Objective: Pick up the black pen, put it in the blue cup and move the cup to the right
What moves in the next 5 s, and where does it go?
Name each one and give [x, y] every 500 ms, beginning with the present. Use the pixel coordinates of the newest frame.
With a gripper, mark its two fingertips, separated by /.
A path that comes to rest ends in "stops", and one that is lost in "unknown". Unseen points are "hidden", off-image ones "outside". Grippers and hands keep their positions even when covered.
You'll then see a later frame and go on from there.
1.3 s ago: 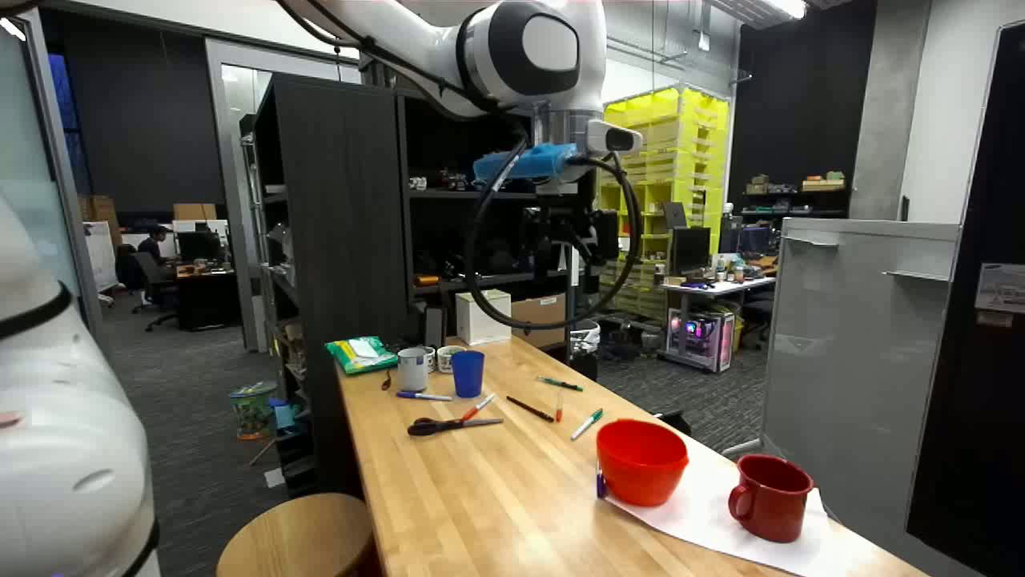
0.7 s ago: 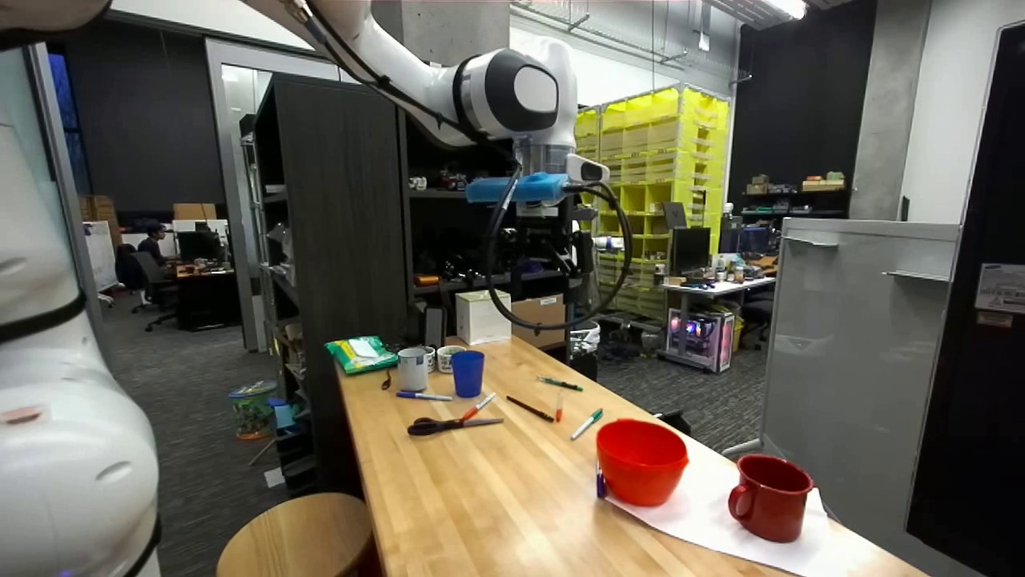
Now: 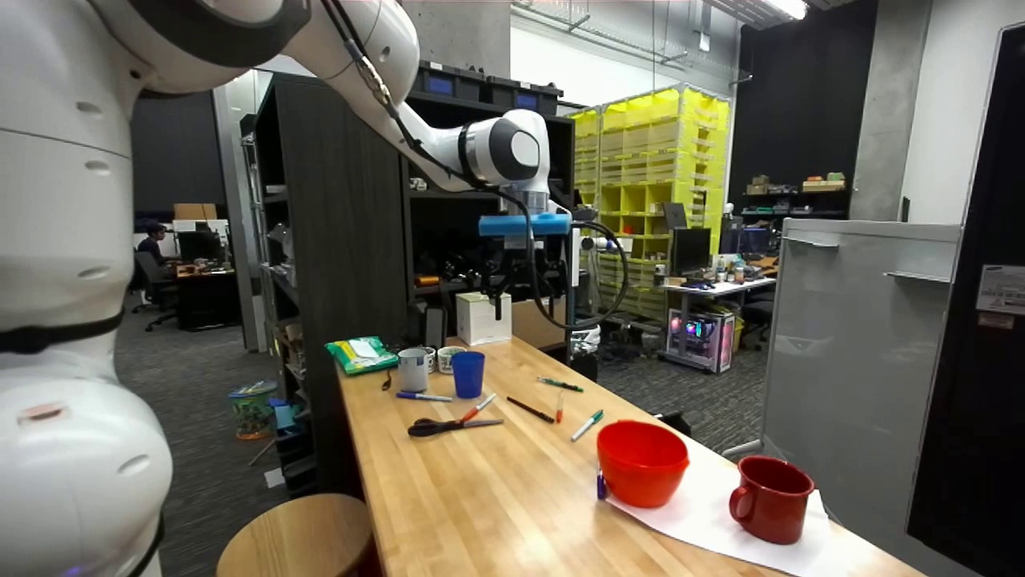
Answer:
gripper: [550, 323]/[502, 323] [552, 322]/[504, 322] [558, 342]/[517, 348] [547, 351]/[518, 361] [537, 358]/[514, 367] [533, 369]/[510, 377] [531, 378]/[508, 386] [532, 385]/[509, 395] [533, 391]/[508, 401] stops

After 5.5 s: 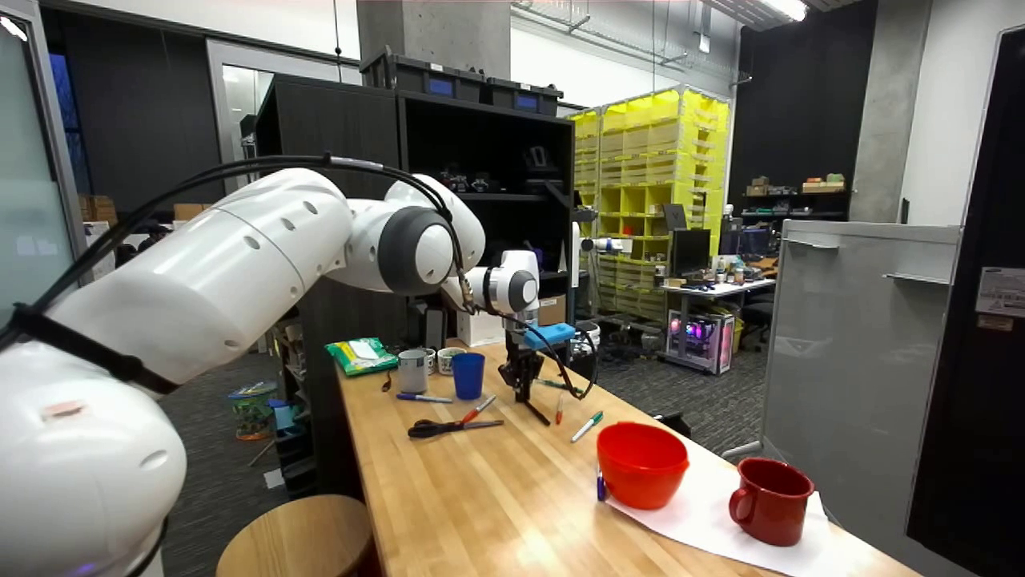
black pen: [535, 412] [543, 408] [537, 394] [531, 369] [525, 327] [503, 316] [480, 306] [468, 307] [464, 317] [460, 327] [457, 335]
gripper: [527, 397]/[520, 400] [524, 398]/[522, 399] [518, 394]/[515, 395] [513, 363]/[511, 364] [507, 323]/[505, 324] [478, 299]/[475, 300] [456, 282]/[453, 283] [447, 278]/[445, 278] [450, 289]/[447, 289] [451, 301]/[448, 301] [447, 309]/[445, 309]

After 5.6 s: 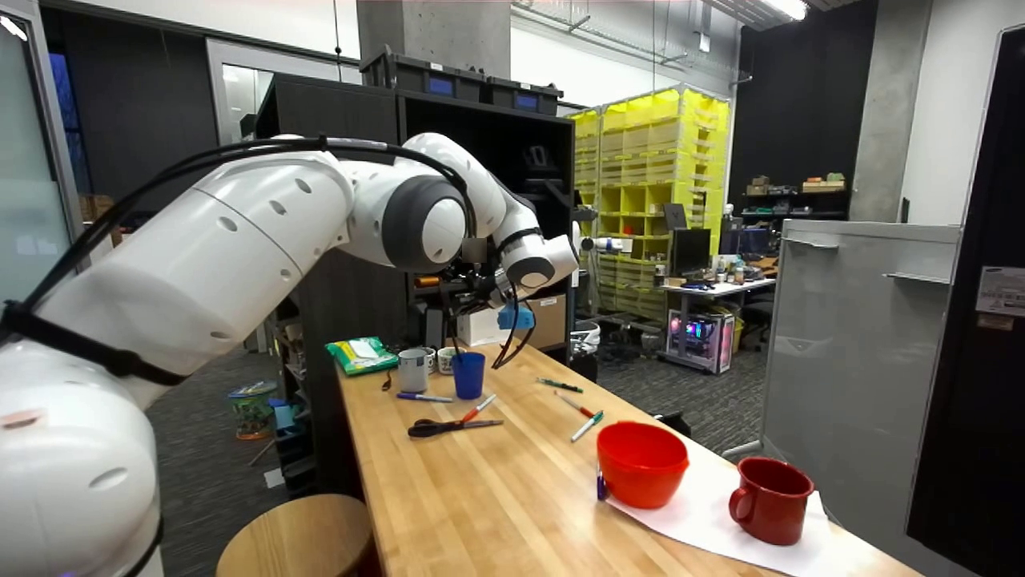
black pen: [455, 345] [454, 349] [454, 353] [454, 356] [455, 360] [456, 363] [458, 364] stops
gripper: [446, 318]/[444, 318] [445, 324]/[444, 324] [444, 330]/[443, 330] [444, 332]/[442, 332] [446, 334]/[444, 334] [450, 338]/[448, 338] [453, 338]/[447, 338] [459, 334]/[443, 334] [462, 331]/[444, 333] [465, 327]/[448, 333] [479, 328]/[464, 341]

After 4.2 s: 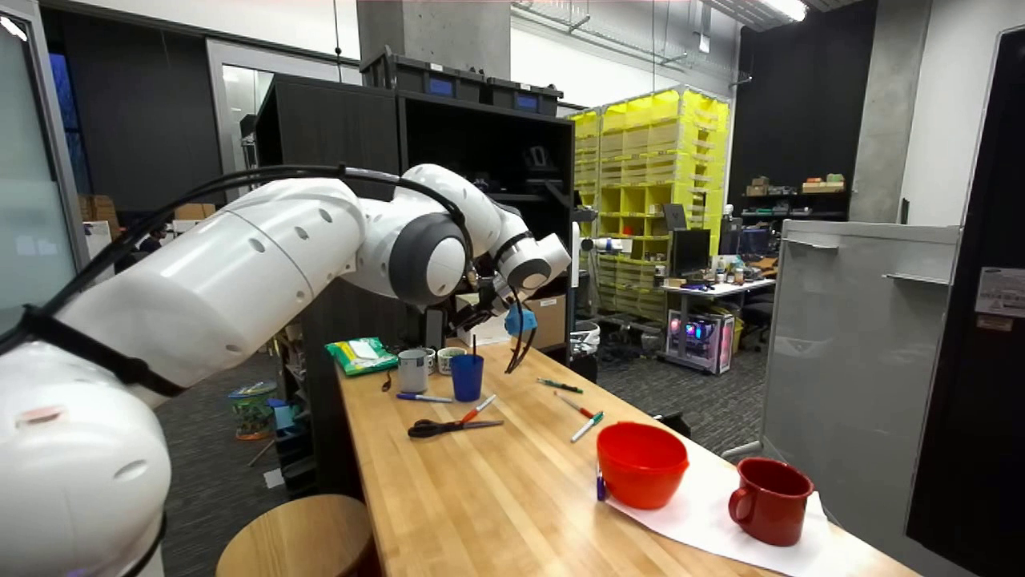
gripper: [463, 329]/[445, 333] [469, 327]/[453, 336] [484, 330]/[469, 344] [489, 338]/[472, 351] [484, 342]/[465, 351] [482, 350]/[463, 358] [481, 356]/[463, 365] [482, 356]/[463, 364] [482, 354]/[464, 362] [479, 355]/[461, 364] [477, 364]/[465, 370]

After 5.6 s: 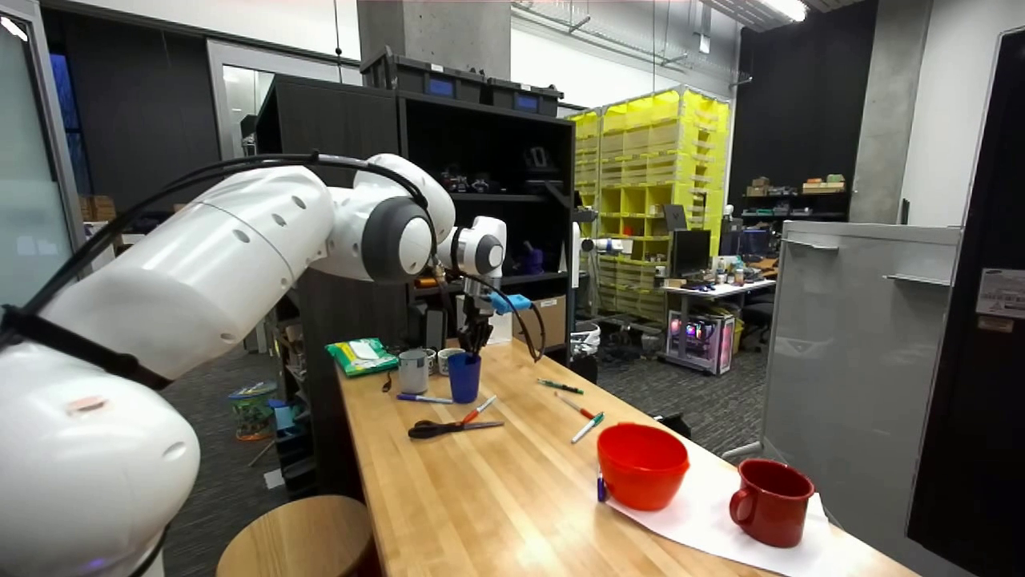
black pen: [461, 370] [478, 355] [508, 339] [535, 346] [539, 365] [533, 380] [517, 393] [515, 410] [512, 421] stops
blue plastic cup: [463, 378] [479, 363] [507, 347] [534, 354] [537, 374] [530, 389] [515, 403] [513, 422] [509, 433] stops
gripper: [473, 363]/[470, 364] [486, 351]/[484, 351] [517, 333]/[513, 334] [549, 342]/[545, 342] [560, 364]/[556, 364] [546, 379]/[541, 379] [535, 392]/[529, 392] [537, 421]/[530, 422] [535, 426]/[523, 427] [543, 424]/[507, 427] [548, 414]/[501, 420]

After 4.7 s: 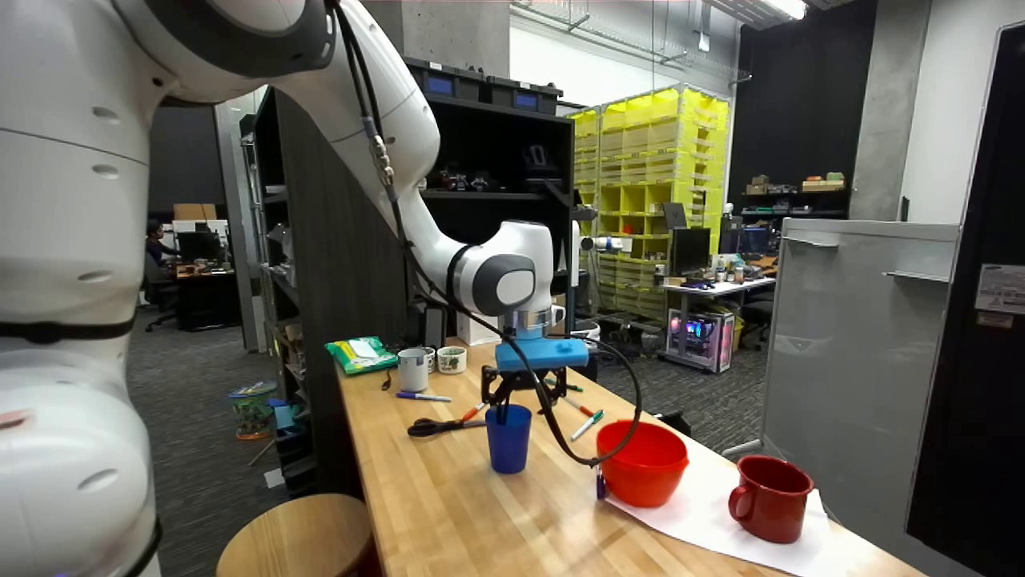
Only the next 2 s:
gripper: [546, 421]/[503, 425] [550, 409]/[504, 417] [552, 379]/[509, 389] [534, 347]/[498, 357] [523, 335]/[501, 346]

